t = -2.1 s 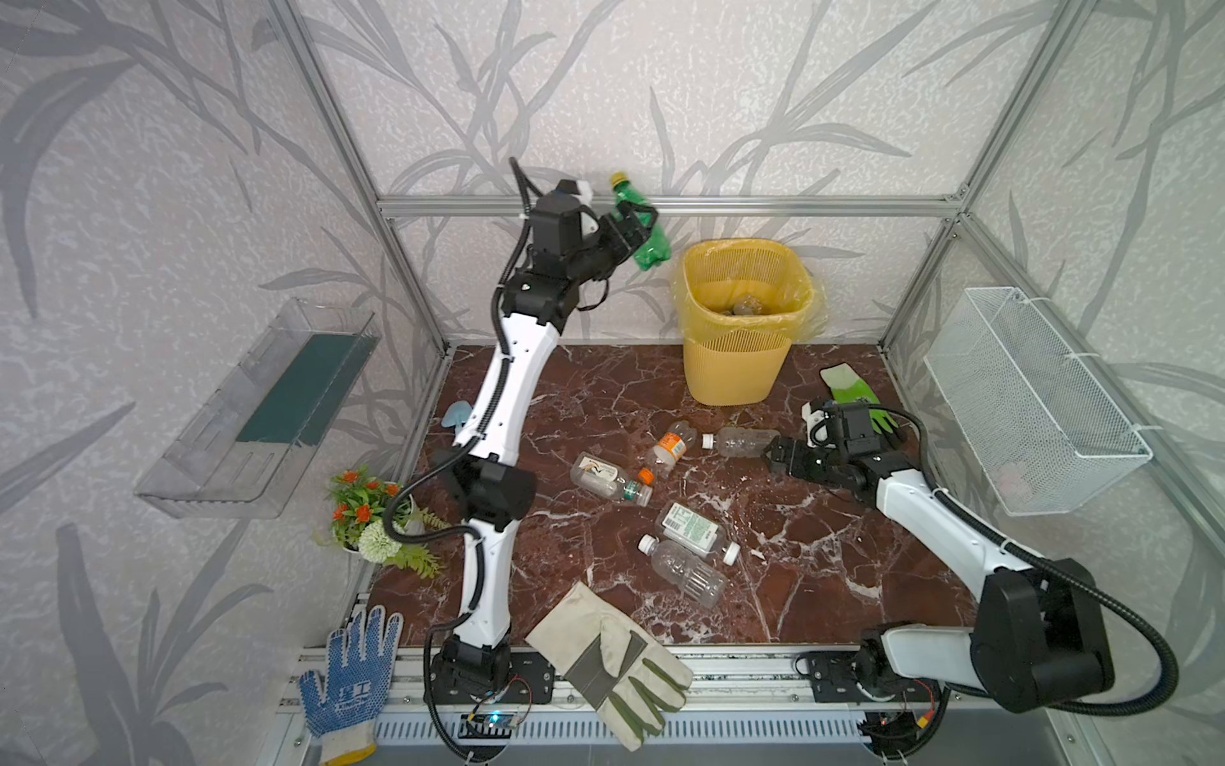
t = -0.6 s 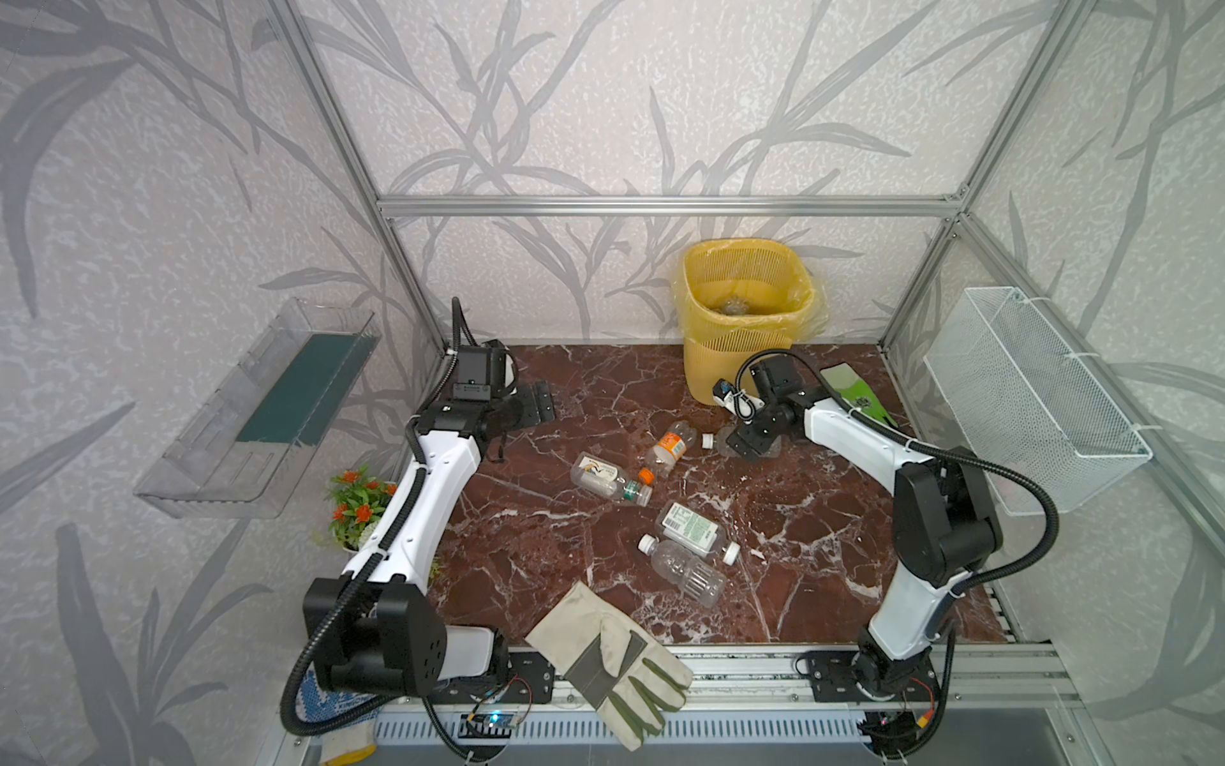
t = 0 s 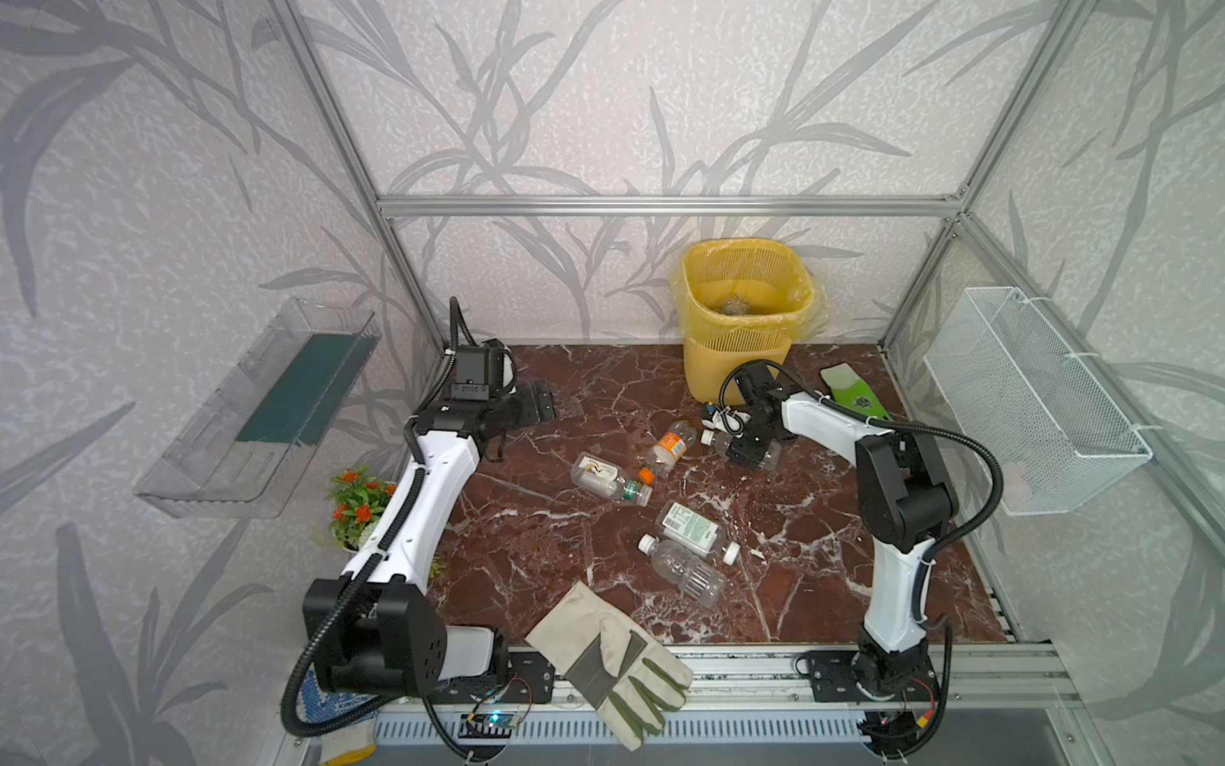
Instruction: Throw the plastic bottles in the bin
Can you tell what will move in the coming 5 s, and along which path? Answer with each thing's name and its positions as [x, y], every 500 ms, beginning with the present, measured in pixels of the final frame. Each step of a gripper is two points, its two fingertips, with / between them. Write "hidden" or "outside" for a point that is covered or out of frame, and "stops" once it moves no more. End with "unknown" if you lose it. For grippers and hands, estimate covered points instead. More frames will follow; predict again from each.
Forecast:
clear bottle with white cap: [743, 448] [789, 458] [821, 365] [749, 309] [725, 311] stops
labelled bottle with green neck band: [609, 481] [609, 481] [609, 481] [609, 481] [609, 481] [607, 482] [601, 487] [587, 486] [582, 486] [579, 486] [569, 485]
robot's left gripper: [508, 409]/[552, 398] [510, 409]/[553, 398] [513, 409]/[555, 397] [547, 460]/[589, 443] [579, 508]/[614, 476] [595, 500]/[624, 463] [588, 507]/[617, 473] [562, 479]/[592, 454] [566, 482]/[604, 463] [569, 488]/[593, 479] [561, 487]/[582, 477]
robot's right gripper: [734, 461]/[745, 436] [760, 461]/[779, 455] [813, 421]/[834, 431] [836, 264]/[874, 280] [808, 437]/[851, 455] [802, 441]/[844, 457] [806, 442]/[850, 459] [806, 440]/[849, 458] [803, 440]/[845, 459] [801, 440]/[842, 460] [791, 460]/[827, 480]

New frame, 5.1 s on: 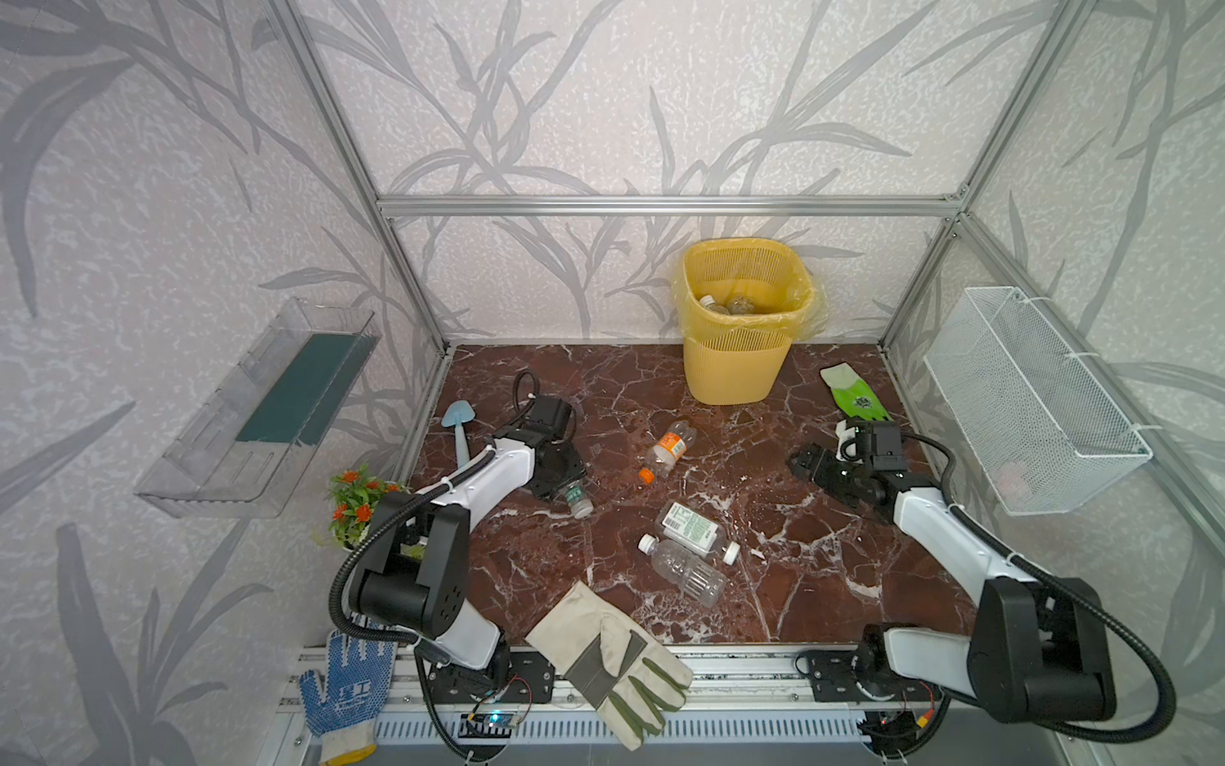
labelled bottle with green neck band: [567, 484] [677, 321] [743, 290] [758, 298] [754, 304] [751, 306] [748, 308] [748, 308] [748, 308] hidden hidden
bottle with pale green label: [697, 532] [697, 532] [697, 532] [697, 532] [706, 527] [719, 519] [742, 515] [805, 523] [790, 310] [755, 287] [743, 304]
robot's left gripper: [560, 482]/[581, 470] [649, 266]/[687, 251] [546, 363]/[588, 346] [516, 421]/[560, 408] [519, 426]/[562, 415] [519, 426]/[562, 415] [521, 426]/[563, 415] [527, 426]/[568, 415] [547, 428]/[591, 425] [588, 457]/[632, 482] [648, 499]/[670, 548]
robot's right gripper: [788, 460]/[821, 480] [775, 452]/[808, 469] [763, 460]/[797, 473] [713, 489]/[745, 476] [693, 543]/[718, 510] [696, 540]/[721, 508] [719, 515]/[740, 499] [795, 501]/[822, 509] [800, 274]/[839, 289] [816, 345]/[857, 361] [798, 442]/[838, 455]

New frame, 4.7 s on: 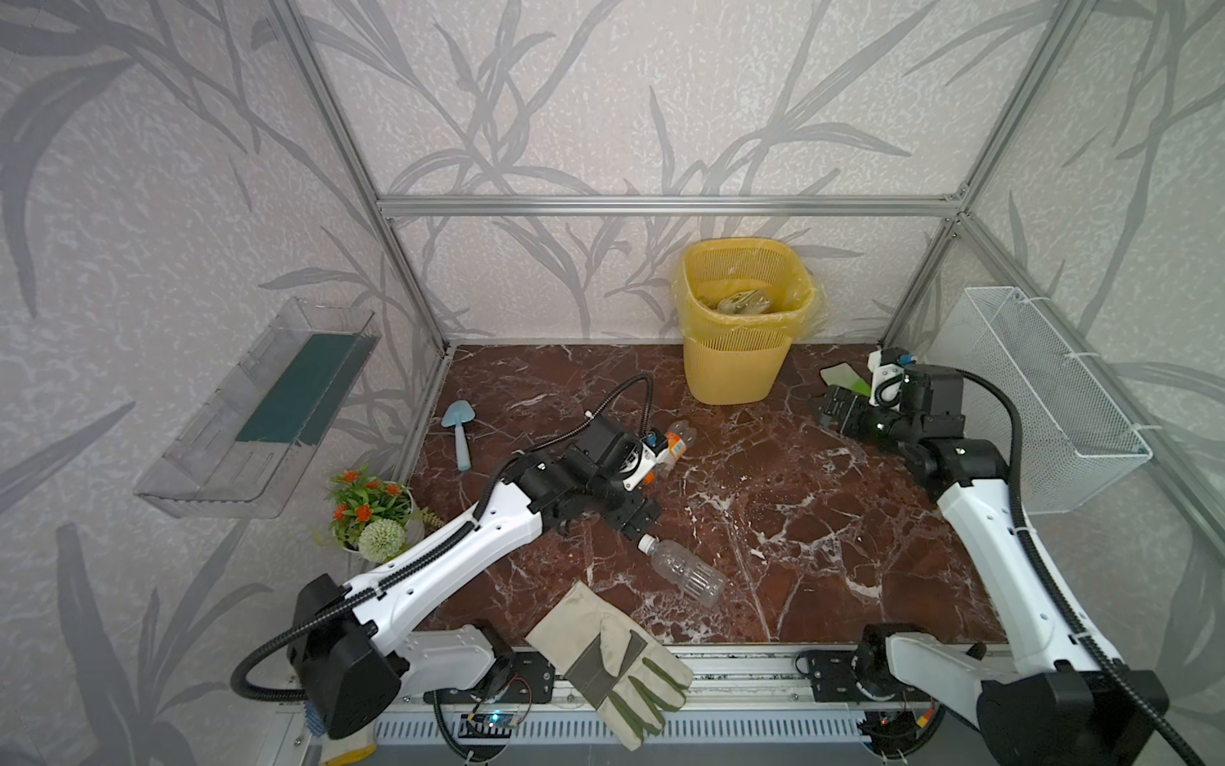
large clear ribbed bottle: [683, 571] [683, 571] [683, 571] [684, 567] [666, 527] [577, 470] [523, 456] [589, 414] [702, 335] [767, 296] [771, 299]
robot's left gripper: [623, 477]/[657, 515] [671, 527]/[678, 582] [690, 545]/[689, 596] [690, 556]/[690, 588] [673, 525]/[685, 550] [560, 447]/[585, 446] [517, 458]/[536, 443] [542, 394]/[557, 377] [602, 234]/[639, 217] [512, 375]/[552, 354] [516, 400]/[555, 385]
robot's right gripper: [809, 398]/[849, 413] [795, 439]/[834, 452] [791, 440]/[829, 452] [792, 441]/[831, 453] [794, 444]/[833, 457] [805, 441]/[846, 460] [792, 449]/[832, 469] [782, 449]/[821, 467] [775, 451]/[813, 469] [772, 451]/[811, 467] [702, 450]/[742, 467]

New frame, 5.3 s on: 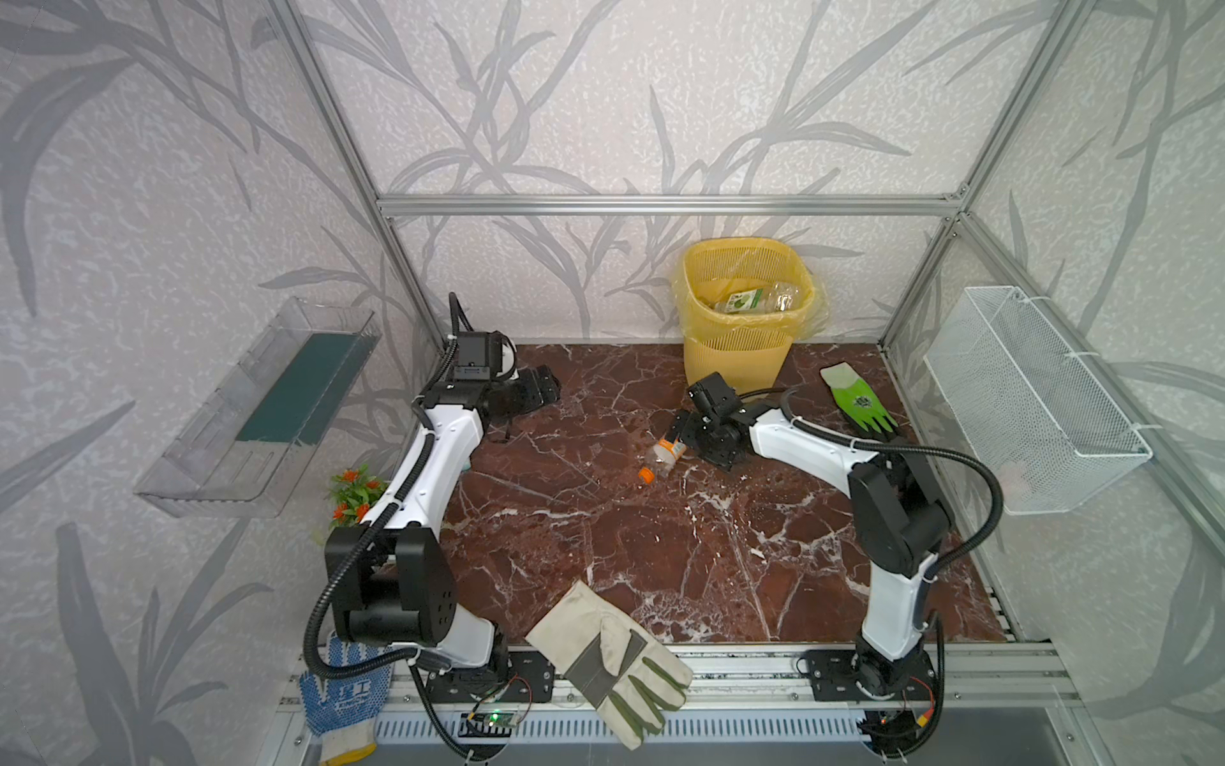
bottle with orange cap and label: [668, 452] [671, 454] [695, 462] [755, 477] [814, 490] [802, 359] [745, 301] [734, 301] stops
robot's left gripper: [522, 401]/[559, 385] [518, 399]/[551, 380] [520, 398]/[552, 379] [521, 398]/[552, 379] [524, 401]/[554, 383] [527, 401]/[559, 383] [526, 398]/[559, 381] [523, 399]/[558, 382] [514, 408]/[560, 403] [455, 473]/[503, 455] [471, 463]/[517, 451]
robot's right gripper: [668, 436]/[705, 457] [656, 444]/[687, 463] [678, 453]/[700, 466] [739, 468]/[757, 481] [811, 522]/[829, 537] [798, 277]/[841, 300] [799, 312]/[844, 332] [794, 358]/[837, 375] [811, 459]/[859, 469] [819, 451]/[867, 461] [799, 450]/[844, 451]

